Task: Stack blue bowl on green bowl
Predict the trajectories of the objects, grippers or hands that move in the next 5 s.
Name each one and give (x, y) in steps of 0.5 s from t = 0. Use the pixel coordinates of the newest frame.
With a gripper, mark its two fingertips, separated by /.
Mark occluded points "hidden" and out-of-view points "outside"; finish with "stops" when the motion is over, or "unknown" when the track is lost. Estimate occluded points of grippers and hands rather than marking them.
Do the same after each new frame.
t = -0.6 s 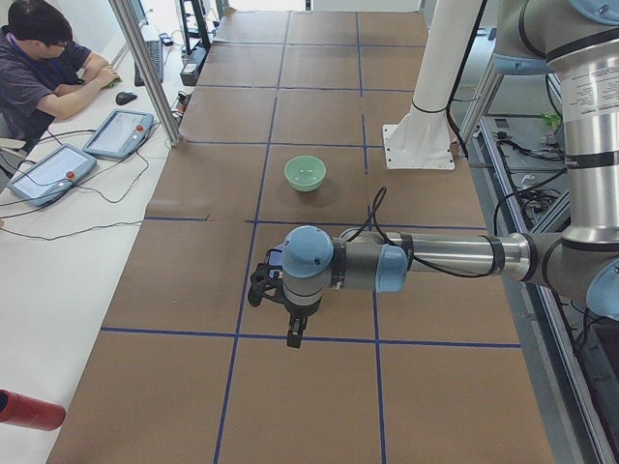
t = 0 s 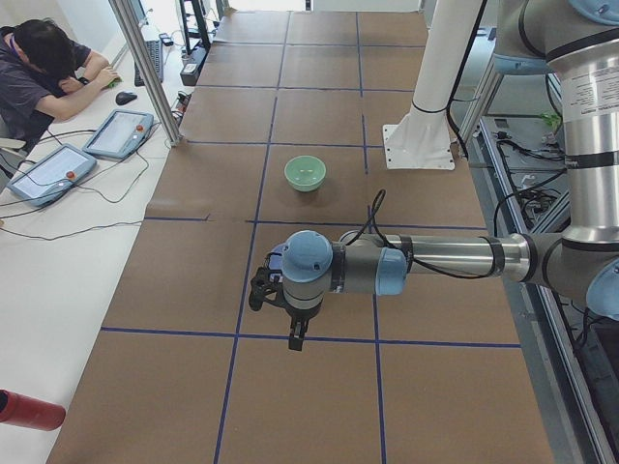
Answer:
blue bowl: (289, 267) (289, 267) (289, 267) (289, 267) (289, 267) (289, 262) (289, 253) (288, 208) (287, 167) (294, 168) (301, 168)
robot gripper: (295, 350)/(299, 334) (292, 337)/(295, 322) (289, 325)/(292, 310) (287, 312)/(289, 299) (289, 302)/(291, 289) (291, 291)/(292, 282) (291, 277)/(292, 271) (295, 226)/(294, 221) (300, 181)/(297, 177) (306, 181)/(303, 177) (313, 181)/(310, 177)

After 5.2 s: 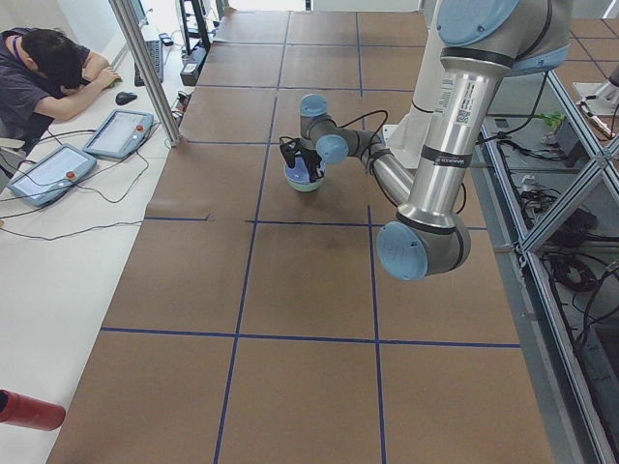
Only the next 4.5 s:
robot gripper: (316, 181)/(312, 177) (317, 180)/(311, 173) (315, 196)/(307, 187) (303, 252)/(301, 240) (291, 308)/(294, 293) (290, 340)/(295, 324) (296, 345)/(301, 329) stops

